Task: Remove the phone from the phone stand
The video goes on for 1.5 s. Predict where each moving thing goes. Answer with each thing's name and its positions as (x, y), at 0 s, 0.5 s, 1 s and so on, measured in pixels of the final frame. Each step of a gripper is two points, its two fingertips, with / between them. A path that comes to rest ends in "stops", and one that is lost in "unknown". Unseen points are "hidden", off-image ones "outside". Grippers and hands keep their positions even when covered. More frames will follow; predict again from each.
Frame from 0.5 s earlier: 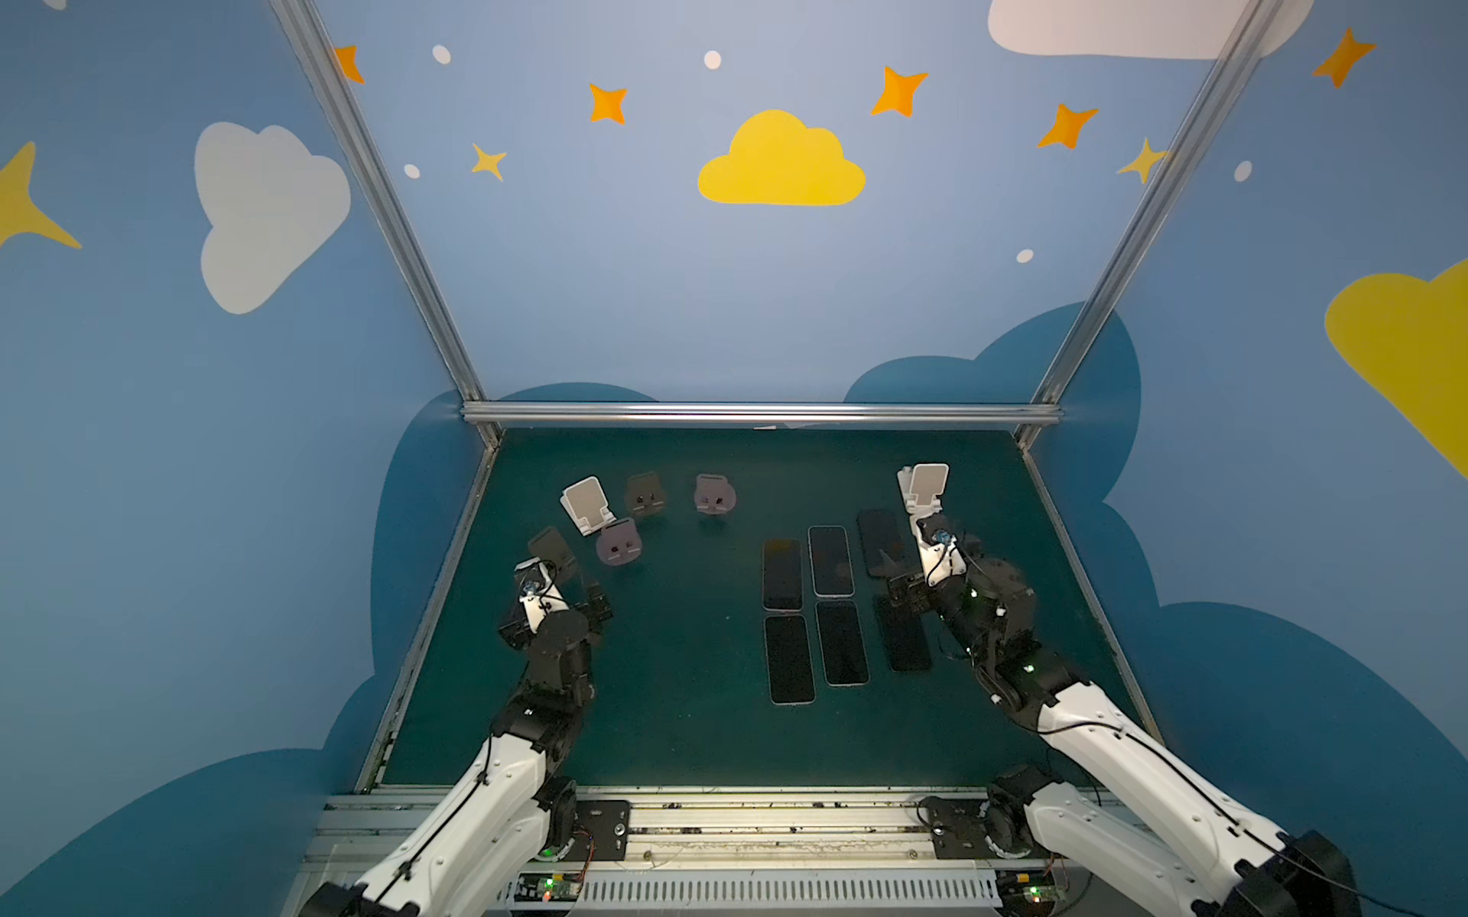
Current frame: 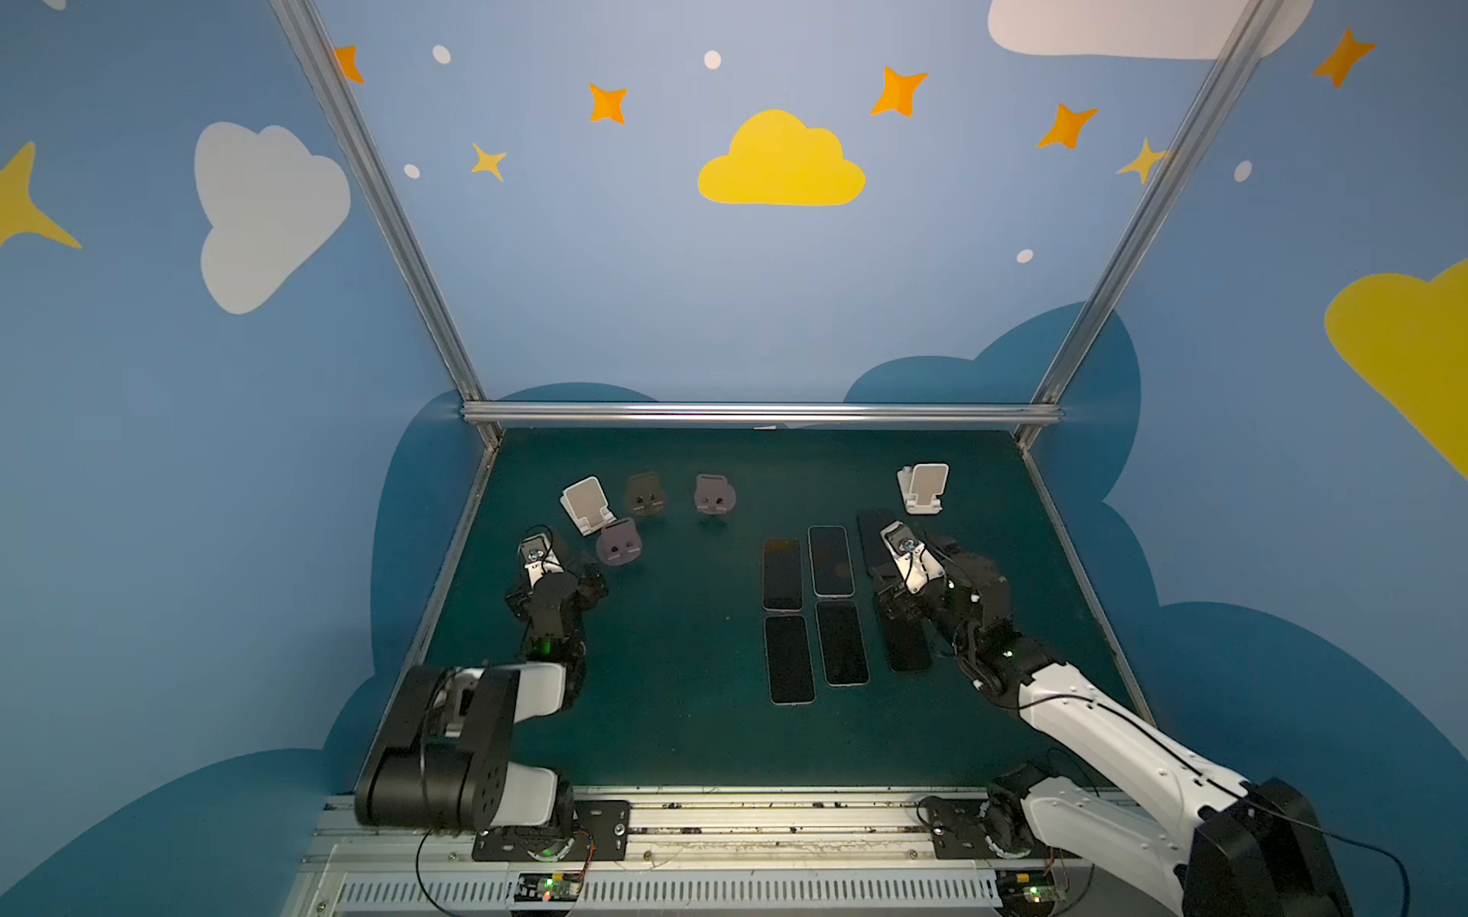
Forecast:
right gripper: (876, 587)/(947, 550) (881, 608)/(947, 571) (909, 604)/(989, 592) (928, 568)/(1012, 567)

